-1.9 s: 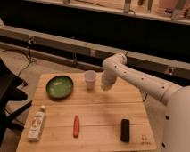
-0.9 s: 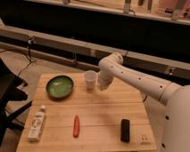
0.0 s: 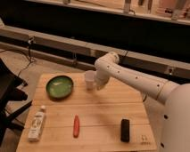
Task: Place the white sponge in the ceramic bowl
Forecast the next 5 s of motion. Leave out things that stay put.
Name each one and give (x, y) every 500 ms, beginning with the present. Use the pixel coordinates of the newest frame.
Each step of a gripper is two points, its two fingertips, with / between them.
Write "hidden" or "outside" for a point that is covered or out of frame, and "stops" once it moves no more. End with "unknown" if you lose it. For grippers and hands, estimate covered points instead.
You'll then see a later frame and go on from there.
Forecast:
white sponge: (97, 86) (93, 86) (90, 86) (87, 85) (84, 84) (81, 84) (78, 83) (76, 82) (74, 82) (71, 82) (70, 82)
robot's right gripper: (98, 88)/(97, 87) (95, 88)/(95, 87) (92, 87)/(92, 86) (89, 87)/(88, 86) (86, 86)/(85, 85) (83, 85)/(82, 84) (80, 84)/(79, 83) (77, 84)/(77, 83) (75, 83)/(75, 82) (74, 83)/(73, 82) (72, 83)/(71, 82)

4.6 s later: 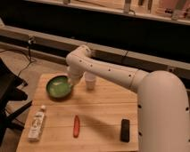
white sponge: (71, 82) (70, 81) (68, 81) (67, 81) (66, 81) (65, 81) (64, 80) (64, 80) stops
robot's right gripper: (73, 83)/(72, 82) (72, 83)/(71, 82) (71, 83)/(70, 82) (69, 83)/(68, 82) (69, 83)/(68, 82) (68, 82)/(67, 82) (66, 82)/(65, 81) (66, 82)/(65, 81) (67, 84)/(62, 80) (67, 83)/(62, 79) (68, 85)/(59, 78)

